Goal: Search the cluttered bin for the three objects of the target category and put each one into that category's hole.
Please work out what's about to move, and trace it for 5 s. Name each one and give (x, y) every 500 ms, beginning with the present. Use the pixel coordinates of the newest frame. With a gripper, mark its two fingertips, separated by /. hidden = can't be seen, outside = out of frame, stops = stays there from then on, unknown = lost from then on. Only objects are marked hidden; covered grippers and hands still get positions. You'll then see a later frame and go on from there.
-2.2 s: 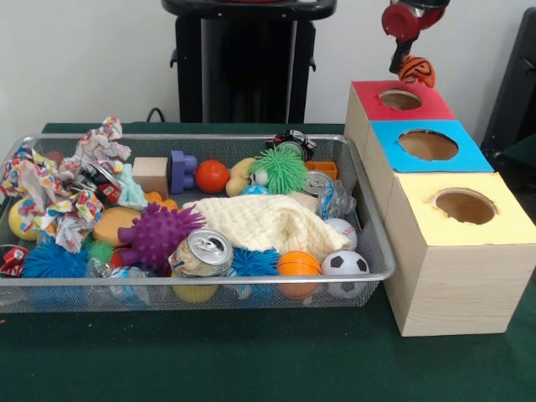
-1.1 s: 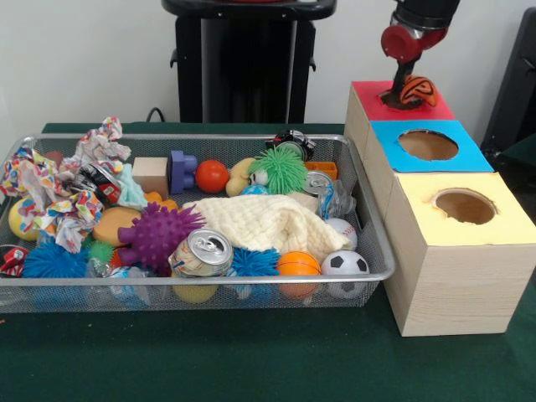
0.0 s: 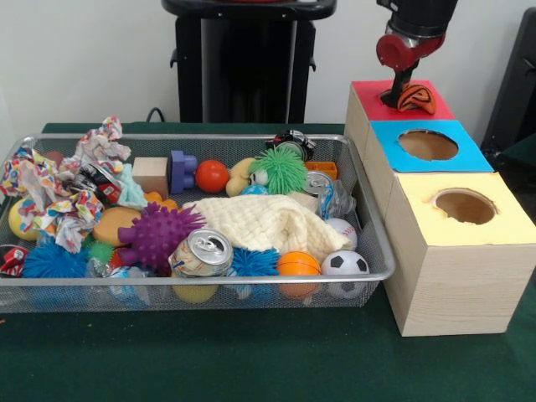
orange and black striped plush toy: (415, 98) (420, 90) (418, 88) (406, 90) (399, 88) (405, 81) (410, 79) (411, 78) (408, 85) (402, 93) (402, 94)
gripper: (400, 100)/(400, 100) (404, 93)/(404, 93) (400, 92)/(400, 92) (387, 93)/(387, 93) (384, 91)/(384, 91) (390, 84)/(390, 84) (394, 83)/(394, 83) (396, 83)/(395, 83) (402, 78)/(389, 87) stops

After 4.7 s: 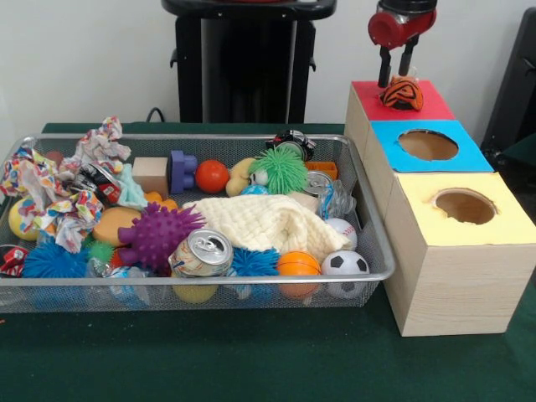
gripper: (402, 78)/(388, 87) (405, 72)/(391, 80) (396, 54)/(396, 54) (392, 51)/(392, 51) (393, 60)/(393, 60) (404, 63)/(404, 63) (432, 44)/(432, 44) (456, 49)/(456, 49) (457, 65)/(457, 65) (448, 62)/(448, 62) (446, 60)/(446, 60)

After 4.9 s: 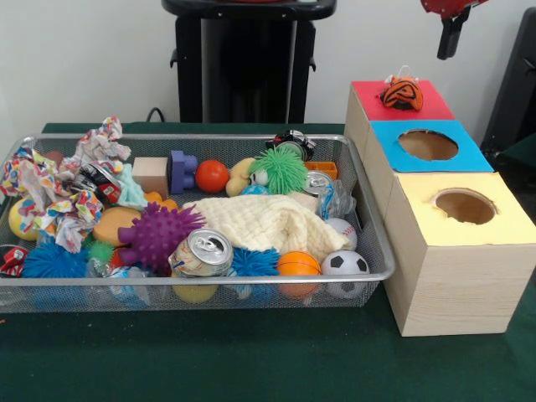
gripper: (447, 59)/(447, 59) (440, 63)/(440, 63) (437, 70)/(437, 70) (433, 76)/(433, 76) (432, 67)/(432, 67) (433, 59)/(433, 59) (436, 62)/(436, 62) (431, 71)/(431, 71) (430, 78)/(430, 78) stops

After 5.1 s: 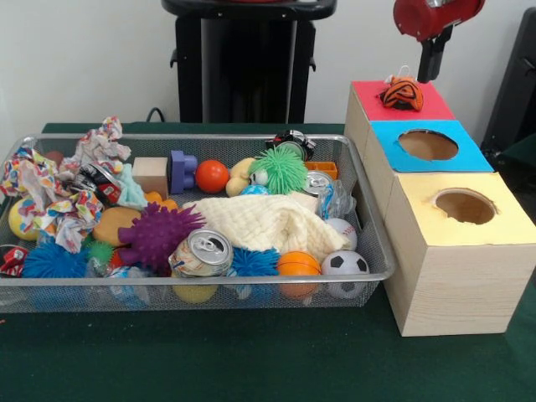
gripper: (429, 81)/(429, 81) (424, 82)/(424, 82) (401, 83)/(401, 83) (391, 84)/(391, 84) (382, 70)/(382, 70) (396, 67)/(396, 67) (423, 74)/(423, 74) (417, 89)/(417, 89) (418, 97)/(418, 97) stops

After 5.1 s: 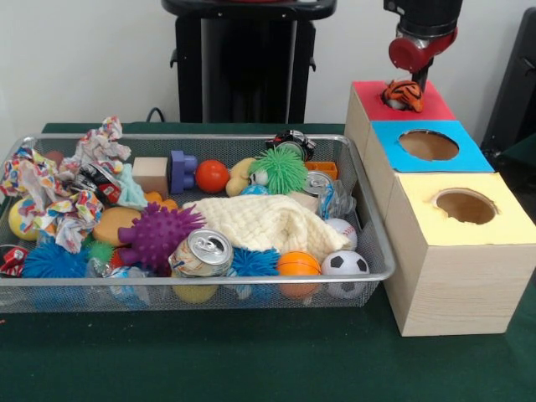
orange and black striped plush toy: (402, 96) (402, 96) (394, 90) (396, 98) stops
gripper: (418, 100)/(418, 100) (418, 100)/(418, 100) (412, 83)/(412, 83) (412, 28)/(412, 28) (415, 48)/(415, 48) (410, 78)/(410, 78) (417, 108)/(417, 108) (418, 112)/(418, 112) (418, 112)/(418, 112) (425, 95)/(425, 95) (445, 63)/(445, 63)

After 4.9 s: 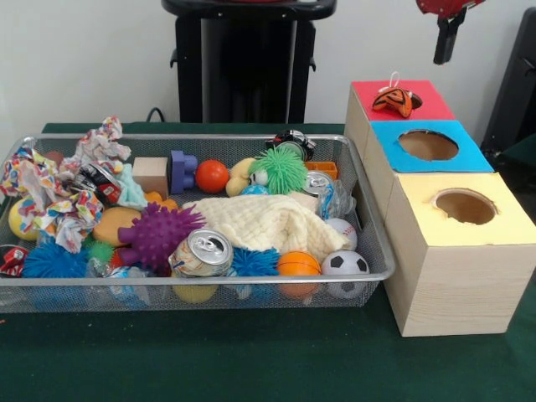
gripper: (443, 65)/(443, 65) (439, 81)/(439, 81) (421, 102)/(421, 102) (401, 111)/(401, 111) (396, 120)/(396, 120) (392, 140)/(392, 140) (390, 146)/(390, 146) (389, 142)/(389, 142) (377, 124)/(377, 124) (372, 119)/(372, 119) (372, 119)/(372, 119)

